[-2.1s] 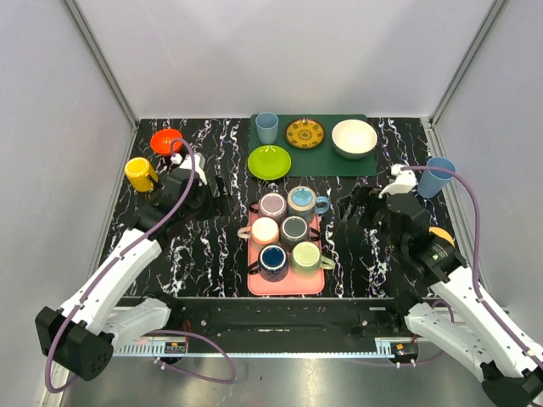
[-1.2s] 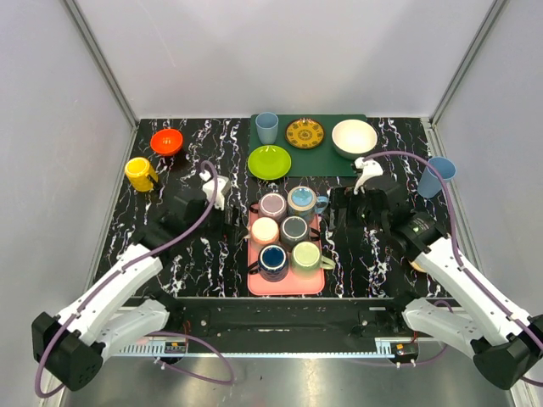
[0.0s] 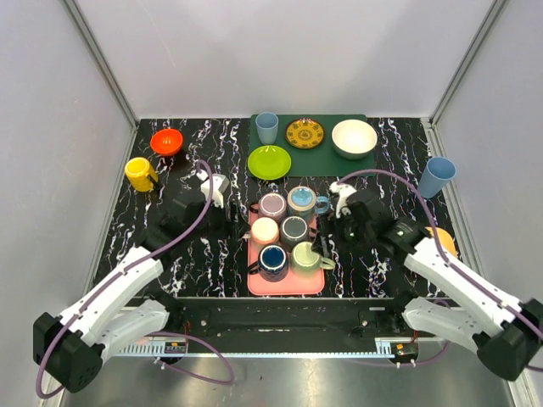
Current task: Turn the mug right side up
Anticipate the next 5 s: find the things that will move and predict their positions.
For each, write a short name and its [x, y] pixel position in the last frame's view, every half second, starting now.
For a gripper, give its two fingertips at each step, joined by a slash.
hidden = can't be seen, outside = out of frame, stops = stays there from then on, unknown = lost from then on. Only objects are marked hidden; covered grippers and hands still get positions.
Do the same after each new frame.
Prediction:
dark blue mug: [272, 263] [272, 263] [272, 263] [272, 263] [273, 263] [275, 263] [275, 262] [276, 262] [274, 260] [269, 257] [272, 224]
left gripper: [243, 241]/[237, 203] [249, 246]/[237, 215] [244, 265]/[237, 231] [249, 273]/[249, 242] [251, 273]/[258, 246] [253, 275]/[264, 249] [256, 275]/[263, 255] [257, 277]/[266, 258] [259, 278]/[264, 267] [254, 275]/[257, 269] [262, 250]/[263, 244]
right gripper: [321, 254]/[318, 219] [317, 259]/[318, 226] [319, 259]/[322, 227] [317, 257]/[321, 226] [314, 254]/[320, 224] [312, 254]/[319, 224] [312, 254]/[319, 224] [312, 254]/[319, 224] [312, 254]/[319, 224] [312, 253]/[320, 223] [306, 241]/[319, 217]

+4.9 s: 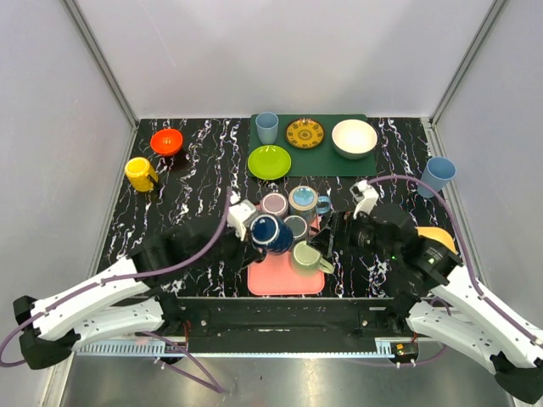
dark blue mug: [271, 234] [280, 183] [284, 171] [287, 176] [284, 178] [289, 180] [326, 178] [359, 176] [353, 179] [349, 181] [345, 181]
left gripper: [258, 259]/[260, 253] [278, 213]/[276, 207] [285, 202]/[282, 197] [287, 207]/[284, 202] [284, 216]/[282, 207] [275, 229]/[277, 211] [248, 232]/[254, 211] [224, 236]/[233, 211] [229, 238]/[236, 214] [235, 237]/[237, 215] [236, 237]/[238, 216]
right gripper: [309, 244]/[322, 218] [294, 227]/[309, 214] [287, 215]/[295, 204] [284, 214]/[291, 204] [284, 215]/[289, 207] [289, 215]/[293, 209] [325, 204]/[325, 199] [357, 195]/[353, 191] [353, 197]/[347, 194] [348, 200]/[343, 197] [340, 205]/[337, 191]

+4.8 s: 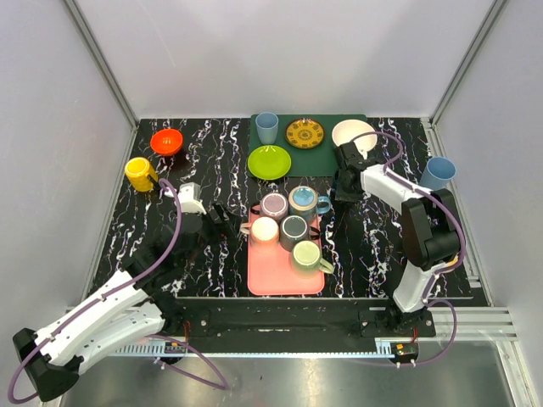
light green mug: [308, 259] [308, 259] [308, 259] [307, 259] [306, 259] [303, 260] [301, 261] [299, 261] [296, 259] [290, 238] [276, 210]
left gripper: [236, 237]/[238, 216] [236, 237]/[238, 216] [234, 248]/[245, 224] [240, 250]/[251, 230] [242, 250]/[253, 231] [241, 251]/[253, 232] [239, 253]/[252, 232] [234, 255]/[249, 234] [230, 256]/[245, 234] [225, 256]/[244, 230] [240, 247]/[248, 223]
right gripper: [344, 201]/[337, 198] [336, 211]/[338, 184] [320, 250]/[320, 216] [319, 269]/[320, 236] [314, 271]/[316, 241] [313, 275]/[310, 247] [313, 279]/[305, 255] [314, 279]/[306, 267] [312, 276]/[308, 270] [302, 260]/[302, 254] [284, 236]/[286, 231]

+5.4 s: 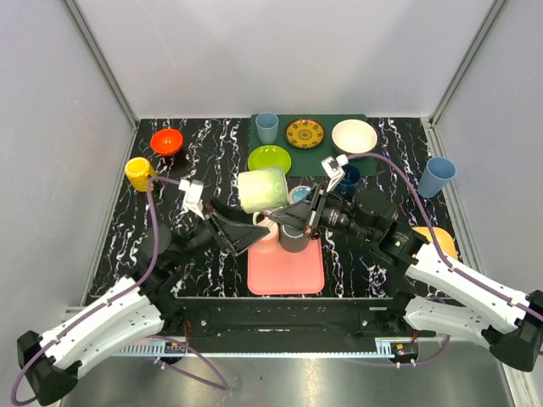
light green mug: [262, 192] [264, 190] [268, 187] [253, 173] [226, 150] [222, 139] [229, 133] stops
left gripper: [268, 231]/[253, 216] [273, 224]/[262, 216] [274, 218]/[268, 213] [257, 202]/[254, 196] [230, 173]/[226, 168] [226, 154]/[220, 151] [232, 145]/[226, 144] [238, 162]/[231, 152] [243, 195]/[237, 169] [239, 214]/[233, 181] [232, 222]/[225, 187]
right gripper: [269, 218]/[271, 213] [270, 217]/[273, 212] [272, 215]/[276, 210] [284, 217]/[284, 206] [308, 220]/[299, 204] [322, 225]/[312, 201] [320, 227]/[317, 194] [318, 229]/[320, 194] [319, 232]/[320, 198] stops

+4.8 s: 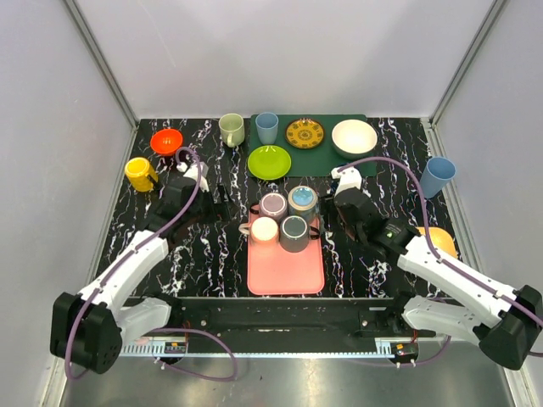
peach mug: [264, 234] [264, 234] [264, 235] [263, 238] [263, 238] [263, 239] [265, 244] [267, 248] [269, 250] [268, 247] [266, 243]
left gripper: [231, 220]/[223, 186] [234, 224]/[229, 191] [238, 225]/[234, 192] [239, 236]/[235, 205] [236, 235]/[236, 201] [237, 237]/[240, 204] [243, 250]/[248, 216] [250, 262]/[257, 228] [257, 275]/[272, 245] [258, 267]/[269, 248] [255, 262]/[259, 255]
right gripper: [323, 231]/[321, 198] [316, 237]/[318, 202] [316, 236]/[321, 204] [317, 236]/[322, 205] [318, 238]/[323, 206] [317, 239]/[324, 209] stops

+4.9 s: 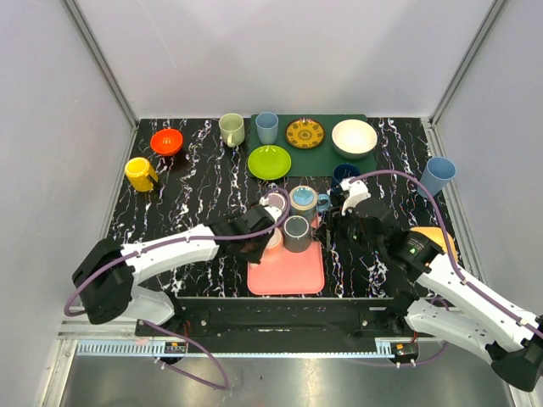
peach mug: [268, 245] [255, 226] [259, 193] [265, 175] [269, 178] [304, 166] [340, 154] [385, 174] [384, 176] [377, 179] [376, 180]
left gripper: [256, 264]/[260, 256] [245, 251]/[248, 244] [255, 221]/[255, 215] [265, 204]/[263, 199] [268, 208]/[265, 203] [241, 219]/[248, 201] [215, 230]/[232, 199] [225, 230]/[238, 204] [229, 233]/[241, 209] [235, 233]/[245, 212] [240, 235]/[252, 216]
right gripper: [316, 239]/[324, 210] [307, 236]/[322, 217] [291, 233]/[301, 219] [277, 225]/[282, 215] [271, 211]/[275, 206] [305, 198]/[306, 192] [340, 185]/[336, 179] [383, 195]/[378, 191] [380, 194]/[375, 190] [375, 196]/[368, 191] [377, 195]/[361, 184]

